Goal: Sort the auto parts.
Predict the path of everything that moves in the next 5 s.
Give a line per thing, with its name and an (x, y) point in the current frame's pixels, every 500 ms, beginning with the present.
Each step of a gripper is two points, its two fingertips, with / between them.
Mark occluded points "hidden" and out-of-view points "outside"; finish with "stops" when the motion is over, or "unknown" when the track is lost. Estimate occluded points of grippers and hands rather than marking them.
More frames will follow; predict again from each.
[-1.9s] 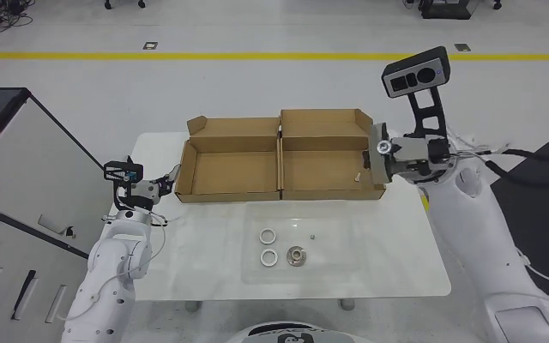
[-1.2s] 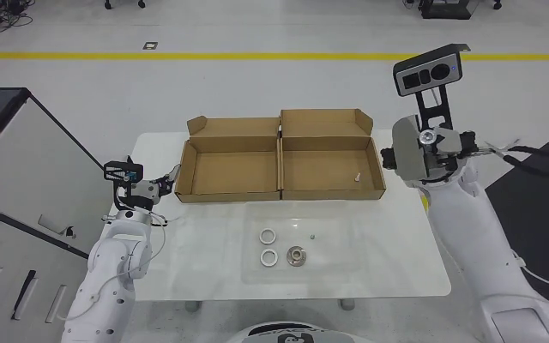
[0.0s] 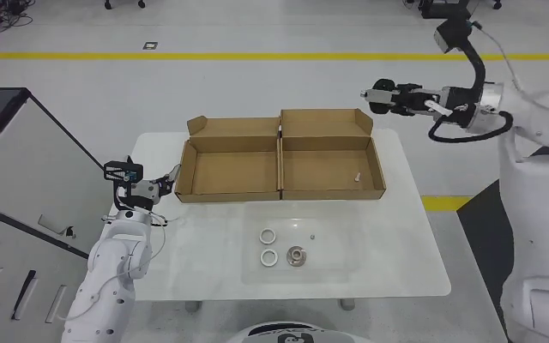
small silver bolt: (364, 94) (344, 104) (340, 128) (341, 148) hidden hidden hidden (347, 170) hidden hidden hidden
robot's right gripper: (366, 97)/(366, 97) (347, 102)/(347, 102) (343, 127)/(344, 126) (344, 156)/(344, 156) (347, 169)/(348, 169) (347, 175)/(347, 175) (338, 172)/(351, 164) (330, 155)/(347, 143) (320, 191)/(334, 169) (317, 202)/(340, 164) (315, 235)/(327, 187)

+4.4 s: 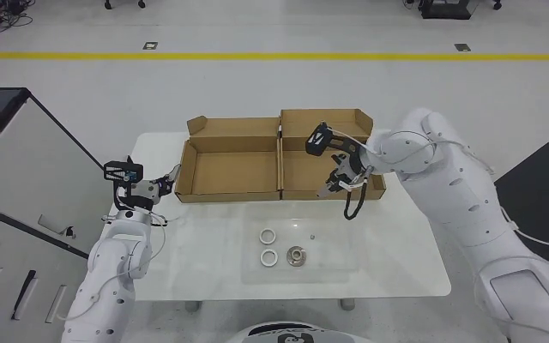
small silver bolt: (312, 237) (312, 237) (312, 237) hidden hidden hidden hidden hidden hidden (305, 227) (305, 227)
robot's right gripper: (318, 198)/(342, 161) (314, 231)/(327, 184) (317, 245)/(322, 202) (315, 249)/(317, 222) (312, 246)/(316, 223) (311, 243)/(315, 222) (311, 241)/(315, 224) (312, 240)/(316, 226) (313, 233)/(313, 232) (308, 223)/(308, 223) (308, 226)/(308, 226)

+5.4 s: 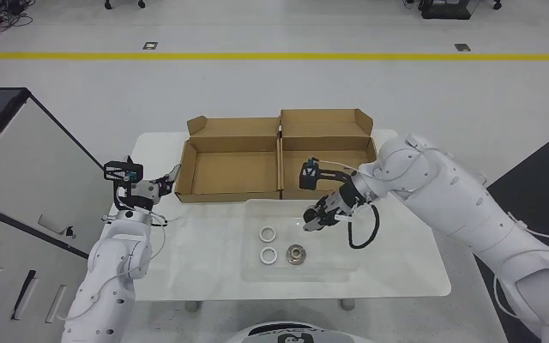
small silver bolt: (305, 228) (315, 190) (350, 175) (381, 166) (403, 164) (505, 119) (494, 94) (453, 74) (420, 84) (352, 127) (395, 112)
robot's right gripper: (308, 226)/(308, 225) (314, 190)/(314, 190) (345, 177)/(345, 178) (372, 170)/(371, 170) (388, 167)/(387, 167) (512, 135)/(509, 135) (385, 101)/(384, 101) (401, 95)/(399, 95) (419, 87)/(417, 88) (340, 134)/(339, 134) (413, 109)/(411, 110)

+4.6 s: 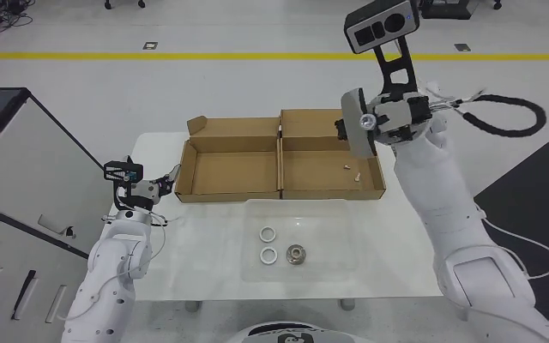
small silver bolt: (367, 122) (401, 110) (419, 96) (372, 76) (330, 67) (311, 89) (317, 119) (317, 127) hidden hidden hidden
robot's right gripper: (357, 128)/(355, 129) (413, 109)/(411, 110) (413, 109)/(411, 110) (367, 81)/(366, 81) (330, 71)/(330, 71) (309, 98)/(309, 98) (321, 124)/(321, 124) (318, 127)/(318, 127) (329, 143)/(330, 143) (327, 160)/(328, 160) (326, 169)/(326, 169)

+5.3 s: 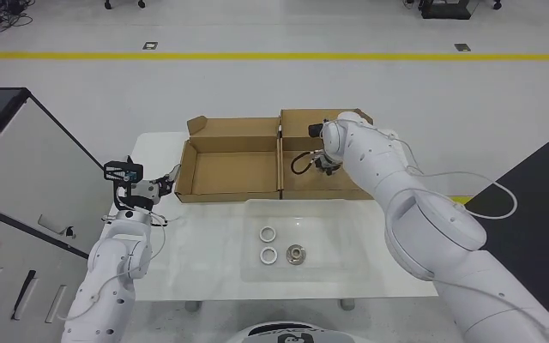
small silver bolt: hidden (324, 167) (318, 168) (314, 166) (313, 161) (313, 158) stops
robot's left gripper: (126, 160)/(181, 167) (126, 160)/(181, 167) (126, 160)/(181, 167) (126, 160)/(181, 167) (126, 160)/(181, 167) (126, 160)/(181, 167) (126, 160)/(181, 167) (125, 150)/(183, 162) (176, 147)/(225, 190) (236, 169)/(261, 225) (274, 193)/(288, 252)
robot's right gripper: (323, 171)/(329, 170) (312, 157)/(333, 155) (298, 135)/(331, 131) (322, 123)/(343, 122) (339, 145)/(351, 139) (373, 149)/(369, 146) stops

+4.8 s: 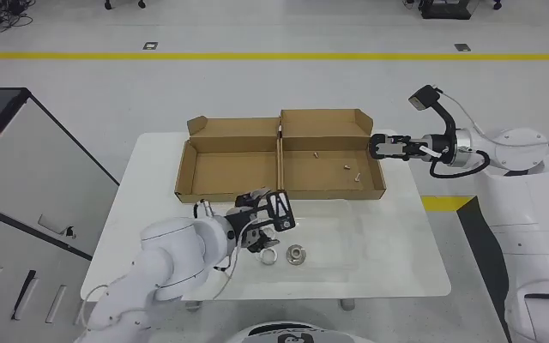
robot's left gripper: (260, 185)/(277, 245) (278, 198)/(289, 257) (286, 206)/(293, 262) (289, 211)/(298, 263) (290, 209)/(299, 260) (291, 210)/(299, 261) (290, 219)/(297, 270) (293, 236)/(296, 260) (293, 239)/(295, 264) (294, 242)/(296, 265) (295, 246)/(296, 265)

